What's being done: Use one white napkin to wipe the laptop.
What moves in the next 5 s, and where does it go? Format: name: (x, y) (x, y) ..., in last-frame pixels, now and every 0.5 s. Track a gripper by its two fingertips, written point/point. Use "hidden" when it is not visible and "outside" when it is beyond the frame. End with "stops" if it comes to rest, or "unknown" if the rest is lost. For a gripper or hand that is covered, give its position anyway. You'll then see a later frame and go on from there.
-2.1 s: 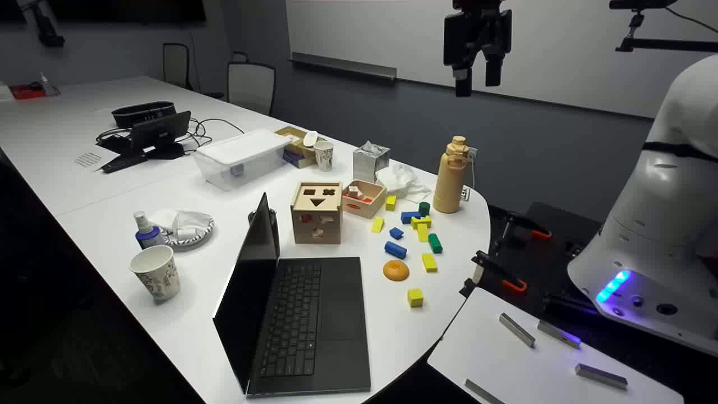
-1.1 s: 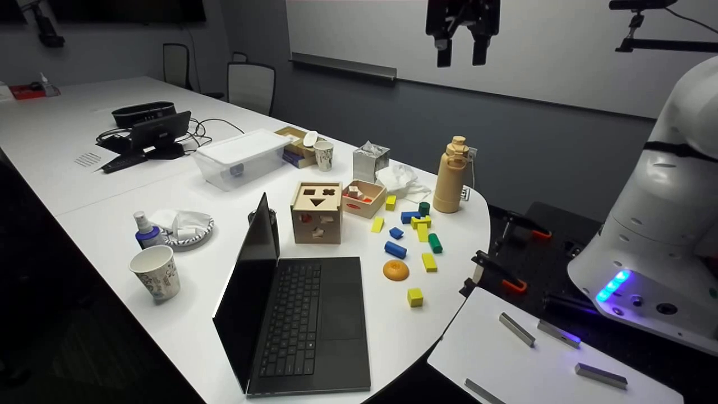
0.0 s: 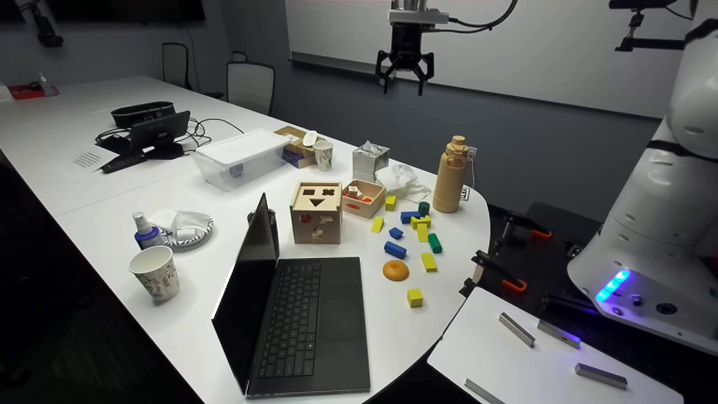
gripper: (417, 97)/(386, 95) (404, 92)/(373, 85) (395, 100)/(365, 93) (389, 131)/(363, 127) (404, 158)/(382, 156) (411, 176)/(392, 172) (406, 184)/(389, 179) (402, 193)/(389, 188) (396, 192)/(392, 191) (392, 189)/(392, 189) (389, 165)/(389, 164)

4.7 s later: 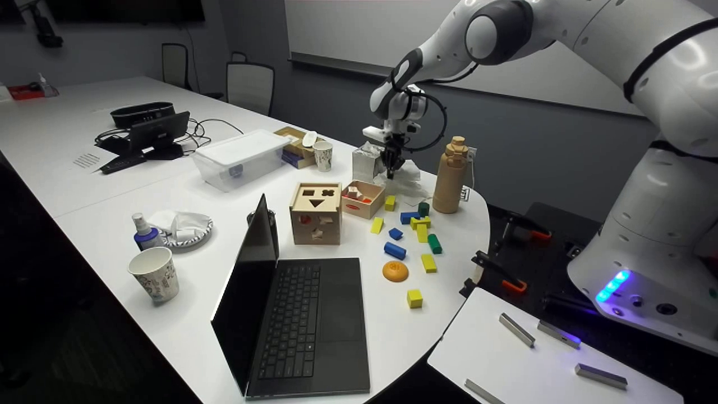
crumpled white napkin: (396, 177) (387, 160) (367, 162) (349, 169) (341, 178) (335, 188) (319, 222) (307, 261) (300, 274) (290, 282) (282, 292)
gripper: (390, 179)/(390, 179) (384, 150)/(383, 150) (364, 136)/(364, 136) (343, 166)/(342, 166) (336, 177)/(336, 177) (337, 178)/(337, 178) (324, 216)/(324, 216) (304, 266)/(304, 266) (292, 270)/(292, 270) (269, 273)/(269, 273) (260, 286)/(260, 285)

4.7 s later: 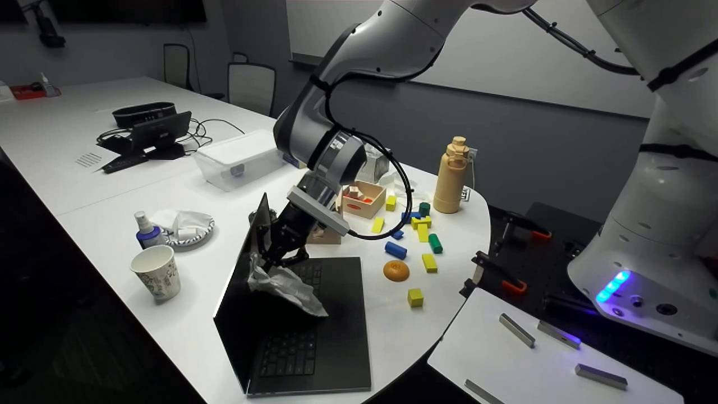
crumpled white napkin: (285, 288) (280, 296) (275, 304) (269, 309) (265, 302) (269, 280) (270, 267) (264, 268) (256, 286) (249, 302) (251, 288)
black laptop: (289, 311) (286, 311) (283, 311) (278, 311) (271, 311) stops
gripper: (261, 278)/(261, 278) (262, 293)/(262, 292) (257, 309)/(256, 309) (242, 312)/(241, 312) (238, 302)/(238, 301) (245, 271)/(245, 271) (249, 252)/(249, 252) (241, 262)/(240, 262) (229, 290)/(229, 290) (223, 306)/(223, 306) (227, 286)/(227, 285)

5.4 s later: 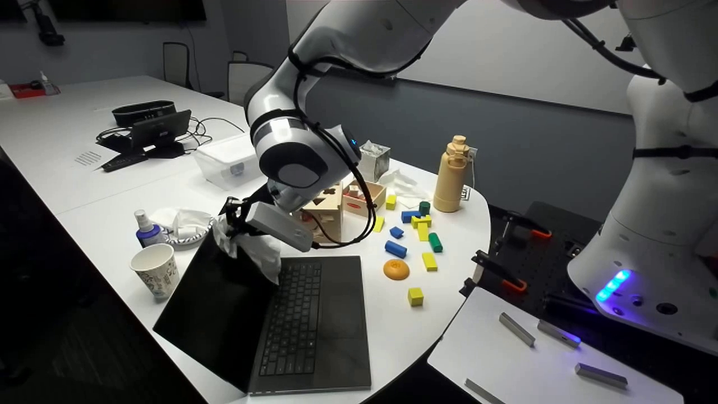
crumpled white napkin: (250, 246) (251, 232) (303, 214) (352, 171) (389, 145) (402, 135) (402, 129) (400, 132) (397, 146) (392, 160) (389, 171)
gripper: (232, 237)/(231, 237) (238, 218)/(237, 218) (295, 198)/(294, 198) (343, 157)/(343, 156) (379, 128)/(379, 128) (401, 121)/(401, 121) (393, 109)/(393, 109) (391, 117)/(390, 117) (386, 132)/(386, 132) (388, 149)/(387, 148) (388, 154)/(378, 146)

